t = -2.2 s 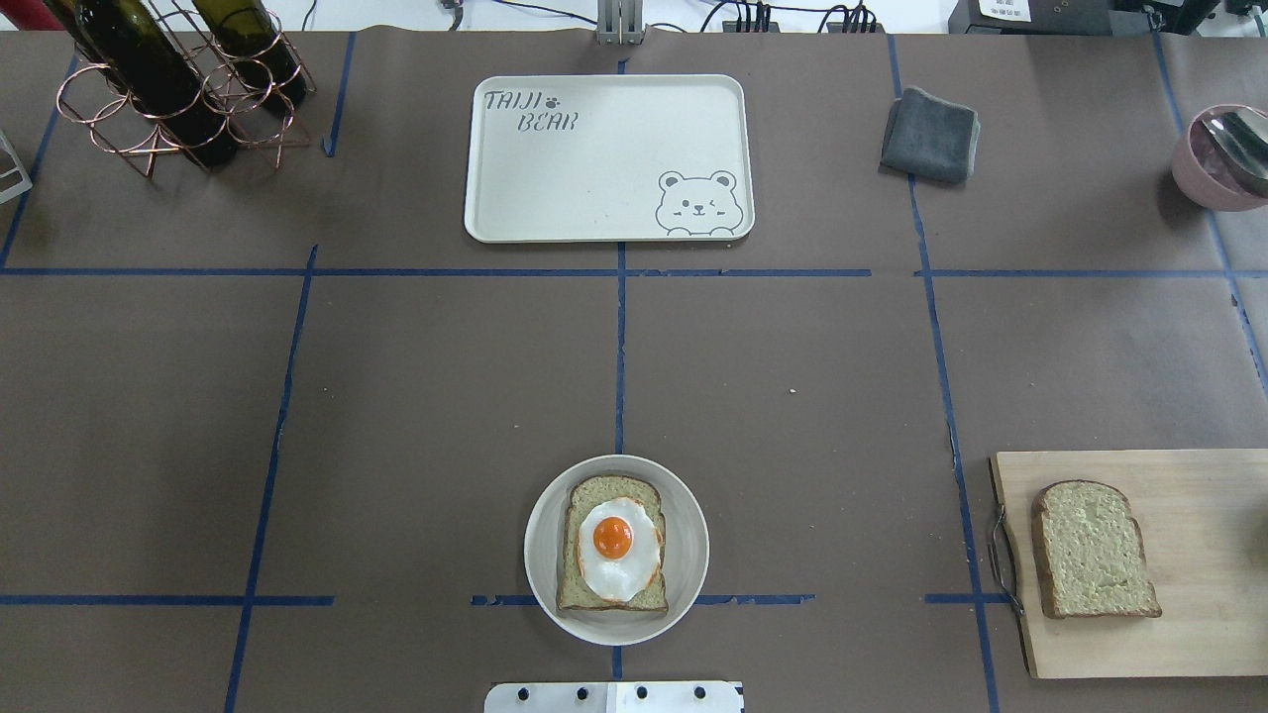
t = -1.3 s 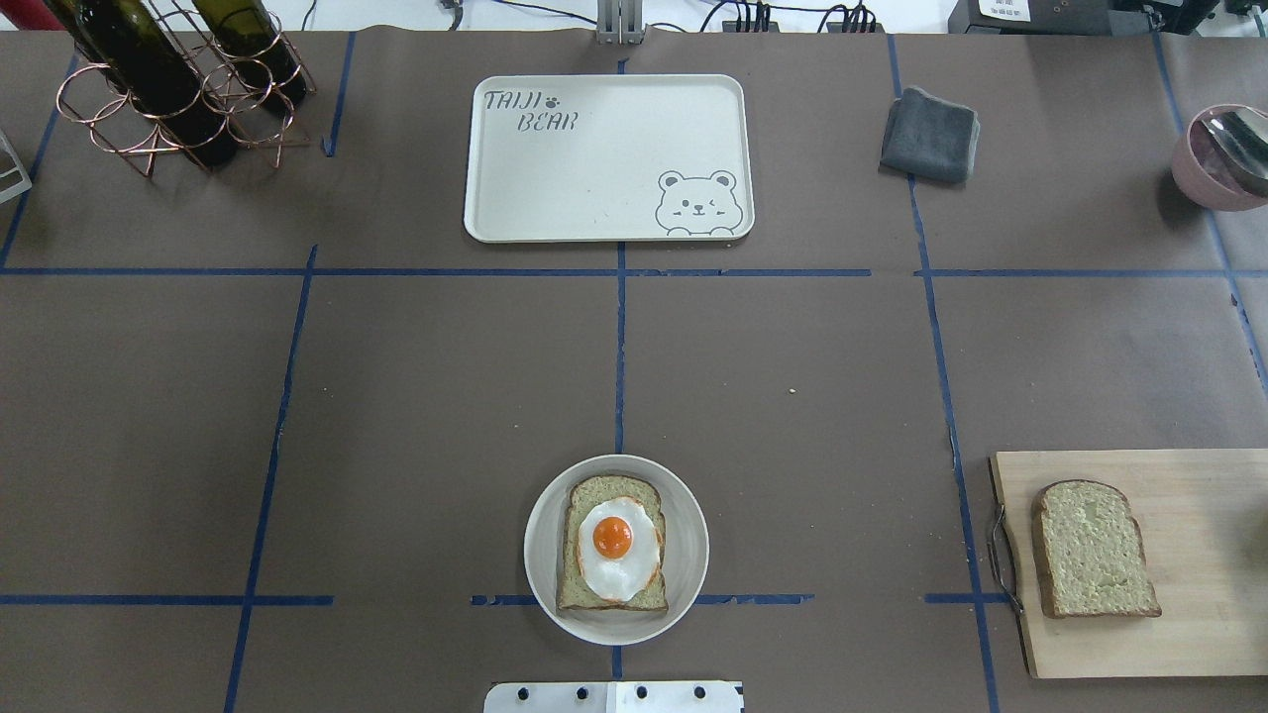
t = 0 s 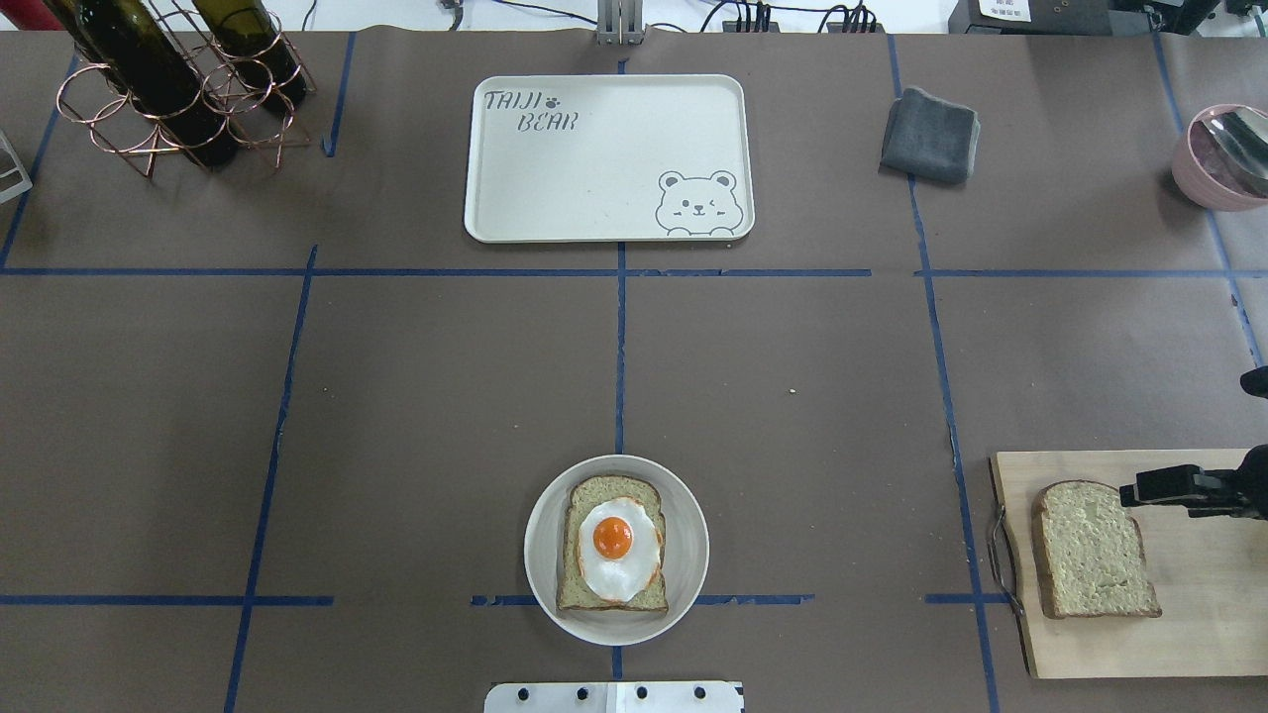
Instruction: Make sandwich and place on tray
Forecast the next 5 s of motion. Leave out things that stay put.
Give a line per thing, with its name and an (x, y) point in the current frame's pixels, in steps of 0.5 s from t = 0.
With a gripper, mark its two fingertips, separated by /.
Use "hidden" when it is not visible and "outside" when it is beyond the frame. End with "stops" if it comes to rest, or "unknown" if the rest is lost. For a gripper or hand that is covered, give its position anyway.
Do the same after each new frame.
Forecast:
plain bread slice: (1096, 549) (1096, 549) (1096, 549) (1096, 549) (1091, 548) (1064, 552) (987, 542) (803, 502) (663, 524) (609, 543) (604, 542)
robot's right gripper: (1125, 497)/(1187, 506) (1091, 518)/(1149, 530) (1108, 533)/(1155, 545) (1110, 542)/(1154, 553) (1117, 547)/(1143, 554) (1120, 551)/(1123, 552) (1053, 541)/(1055, 542) (851, 489)/(852, 490) (689, 527)/(691, 528) (661, 545)/(662, 546) (654, 538)/(656, 539)

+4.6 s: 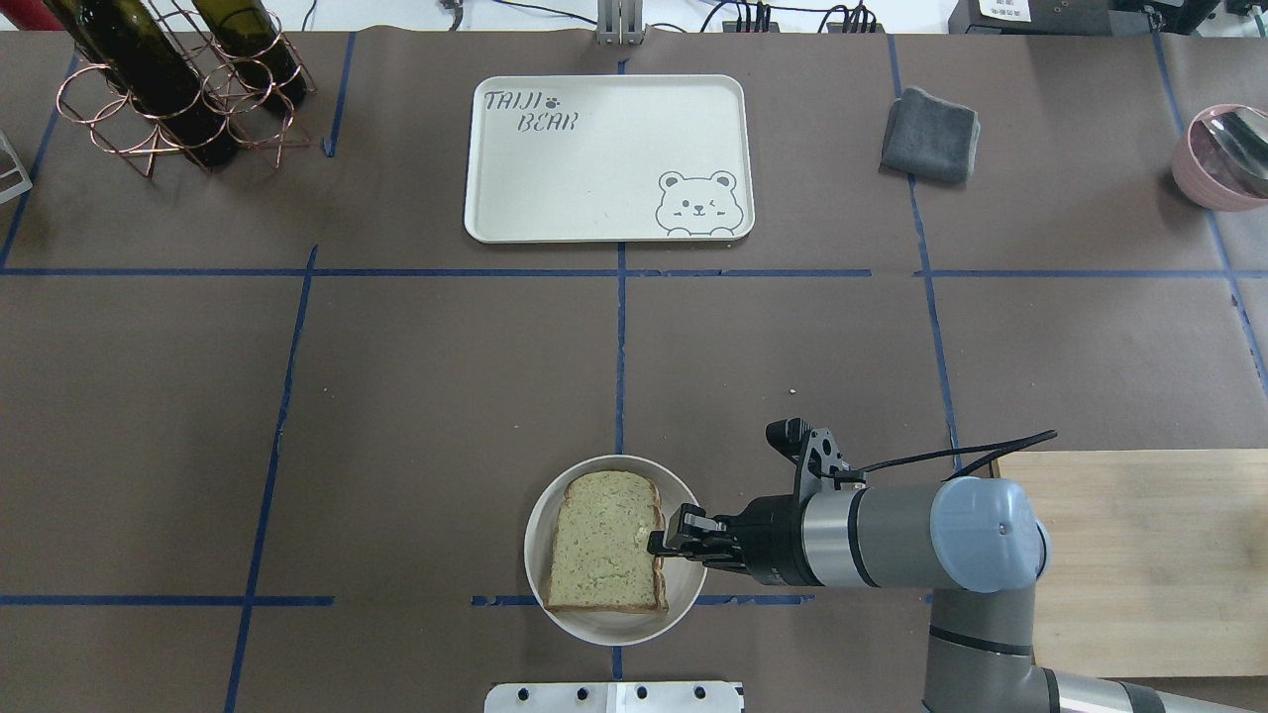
plain bread slice: (604, 543) (604, 541) (604, 541) (604, 541) (604, 541) (604, 541) (604, 541) (607, 541) (620, 539) (645, 476) (662, 353)
round white plate: (616, 549) (616, 549) (616, 549) (616, 549) (616, 549) (616, 549) (616, 549) (618, 549) (628, 548) (650, 487) (665, 366)
bread slice with egg topping: (612, 545) (612, 545) (612, 545) (612, 545) (612, 545) (612, 545) (612, 545) (614, 545) (625, 543) (648, 482) (665, 362)
robot's left gripper: outside outside (11, 226)/(70, 229) (262, 379)/(321, 372) (466, 519)/(515, 510) (504, 557)/(539, 551) (520, 568)/(548, 563) (532, 572)/(554, 568) (551, 571)/(559, 569) (581, 531)/(585, 529) (603, 420)/(606, 416)
robot's right gripper: (656, 542)/(658, 543) (655, 538)/(659, 539) (661, 513)/(691, 529) (800, 380)/(835, 409) (918, 306)/(963, 352) (934, 308)/(979, 352) (936, 310)/(981, 354) (941, 314)/(986, 358) (943, 316)/(989, 360) (946, 316)/(991, 360) (959, 325)/(1004, 368)

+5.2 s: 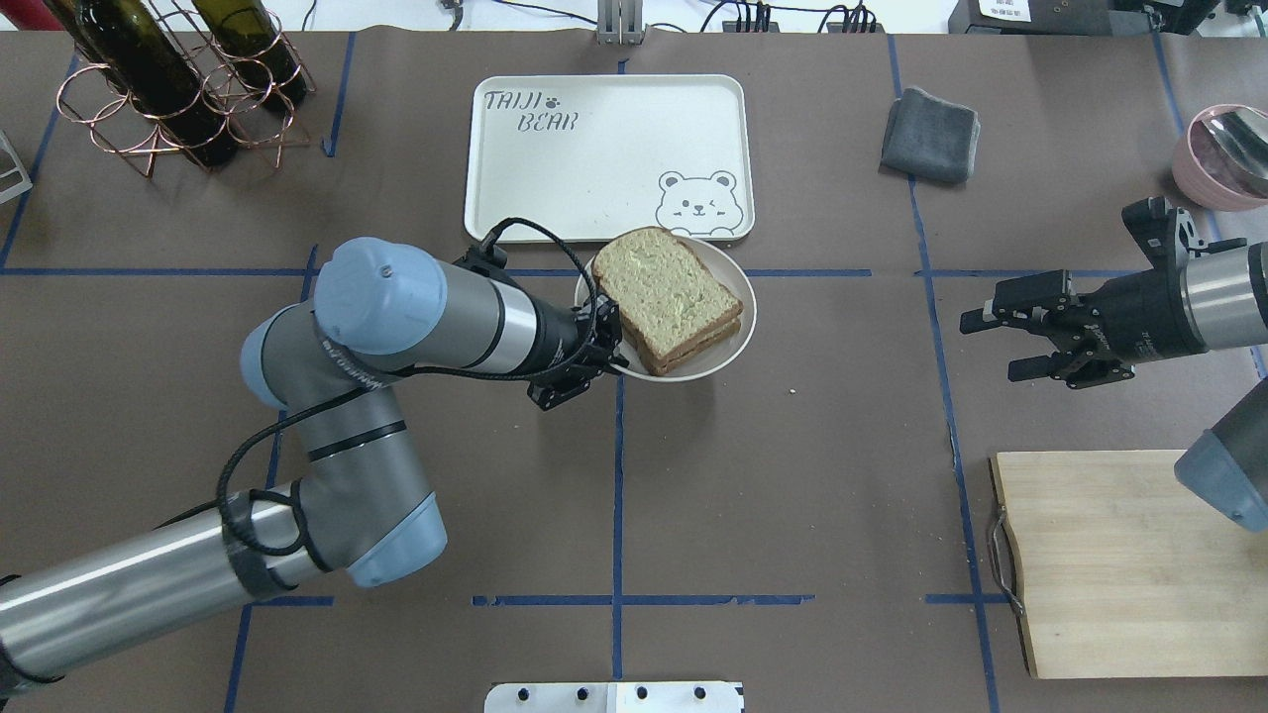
plain bread slice: (666, 295) (646, 179) (608, 137) stops
round white plate: (666, 309) (644, 197) (610, 154) stops
bread slice with egg topping: (668, 305) (646, 193) (610, 151) stops
robot's left gripper: (619, 365)/(622, 361) (609, 244)/(612, 240) (585, 212)/(587, 208) (586, 210)/(588, 206) (588, 214)/(593, 202) (574, 229)/(590, 195) (484, 282)/(510, 253) (273, 290)/(308, 279) outside/(34, 242) outside outside
robot's right gripper: (961, 327)/(1006, 370) (962, 327)/(1006, 370) (961, 326)/(1006, 370) (962, 327)/(1006, 370) (962, 327)/(1006, 370) (962, 325)/(1006, 368) (1010, 294)/(1059, 337) (1146, 263)/(1212, 278) outside outside outside

